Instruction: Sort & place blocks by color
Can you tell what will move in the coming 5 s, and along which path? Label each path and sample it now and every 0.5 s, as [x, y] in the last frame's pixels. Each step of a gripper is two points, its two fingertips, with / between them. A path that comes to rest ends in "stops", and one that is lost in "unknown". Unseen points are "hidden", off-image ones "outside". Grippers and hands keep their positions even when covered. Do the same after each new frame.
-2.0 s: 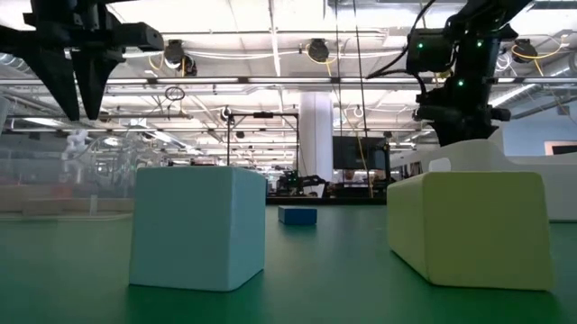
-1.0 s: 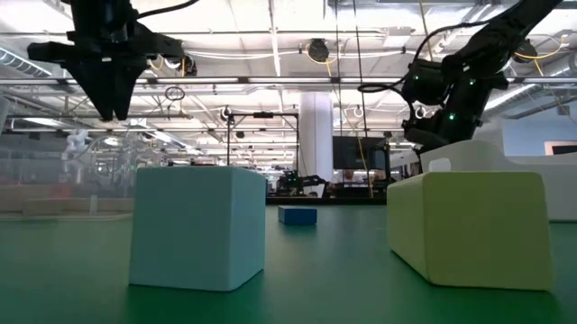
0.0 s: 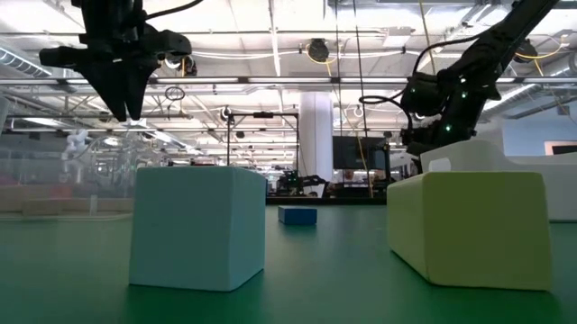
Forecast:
small teal block: hidden hidden hidden [369, 94] [341, 43] [321, 32] [311, 29] [311, 29] [332, 55] hidden hidden
robot's left gripper: [125, 124]/[137, 123] [149, 121]/[161, 118] [221, 95]/[232, 88] [274, 46]/[281, 35] [289, 30]/[301, 7] [286, 43]/[306, 26] [297, 29]/[317, 15] [299, 23]/[318, 11] [291, 38]/[311, 30] [271, 66]/[289, 63] [250, 87]/[267, 85]
robot's right gripper: [417, 199]/[429, 200] [428, 216]/[433, 215] [397, 168]/[402, 172] [348, 62]/[348, 74] [332, 15]/[330, 29] [320, 17]/[321, 30] [304, 19]/[306, 33] [304, 18]/[305, 32] [352, 57]/[355, 71] outside outside

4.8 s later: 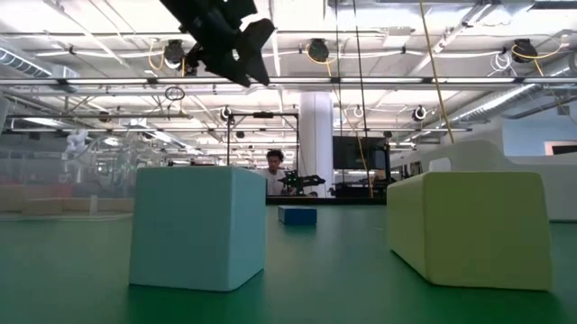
dark blue block: [298, 215] [298, 215] [298, 215] [298, 215] [298, 215] [298, 215] [298, 215] [298, 215] [298, 215] [294, 211] [299, 186]
robot's left gripper: [252, 84]/[270, 83] [249, 88]/[268, 86] [267, 89]/[280, 78] [265, 87]/[284, 65] [265, 65]/[287, 28] [238, 38]/outside outside outside outside outside outside
robot's right gripper: outside outside outside outside/[564, 100] [397, 89]/[403, 109] [298, 101]/[317, 119] [285, 142]/[311, 158] [284, 159]/[313, 177] [274, 180]/[304, 193] [278, 186]/[306, 195] [273, 228]/[303, 235]

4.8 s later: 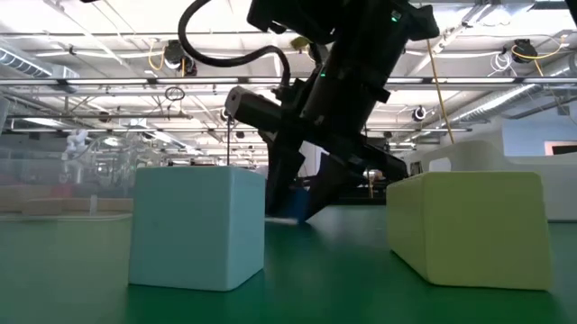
dark blue block: [289, 204] [313, 158] [337, 113] [397, 76] [490, 110] hidden hidden hidden hidden hidden hidden
robot's left gripper: outside outside outside outside outside outside [215, 0]/outside outside stops
robot's right gripper: [271, 222]/[301, 230] [270, 220]/[287, 225] [275, 150]/[280, 152] [396, 80]/[398, 81] [502, 126]/[505, 126] [517, 139]/[522, 141] [447, 74]/[451, 95] [390, 19]/[375, 43] [410, 79]/[369, 89] [434, 82]/[367, 89] [432, 40]/[343, 56]

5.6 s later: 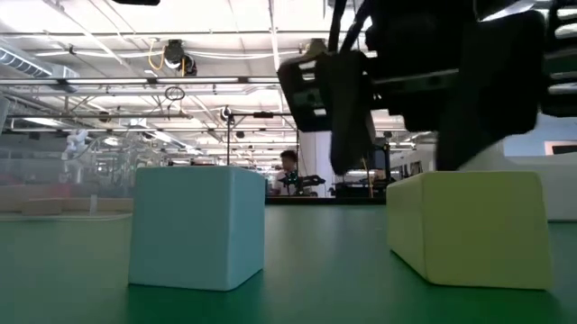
long lime green block: [469, 229] [481, 229] [453, 225] [368, 101] [317, 26] hidden hidden hidden hidden [275, 1] hidden
robot's right gripper: [425, 125]/[332, 134] [498, 213]/[378, 204] [450, 204]/[389, 208] [346, 78]/[326, 82] [309, 2]/[309, 13] outside outside outside outside [377, 10]/[378, 33] [426, 84]/[429, 89]

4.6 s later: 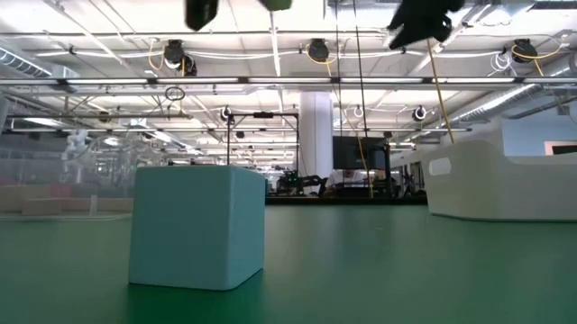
small lime green block: hidden hidden hidden hidden hidden hidden hidden hidden hidden [382, 106] [369, 36]
robot's left gripper: outside outside outside outside outside outside [109, 8]/outside [133, 20]/outside [163, 39]/outside [237, 12]/outside [294, 17]/outside
robot's right gripper: [385, 27]/[388, 45] [429, 93]/[434, 98] [456, 145]/[464, 143] [464, 159]/[474, 155] [449, 159]/[468, 161] [437, 171]/[463, 176] [443, 196]/[470, 202] [444, 212]/[464, 211] [445, 212]/[453, 212] [368, 99]/[370, 109] outside/[357, 10]

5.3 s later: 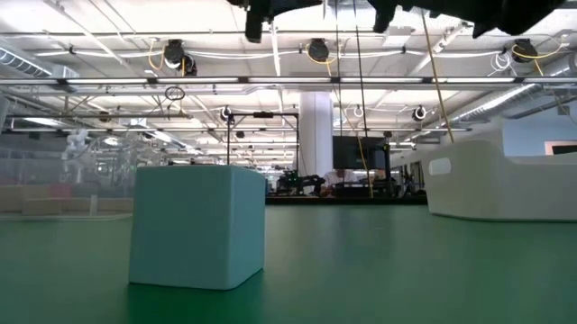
robot's left gripper: [321, 2]/outside outside outside outside outside outside outside outside outside outside outside
robot's right gripper: outside outside outside outside outside outside outside/[367, 22] [359, 36]/[346, 62] [366, 30]/[342, 64] outside outside

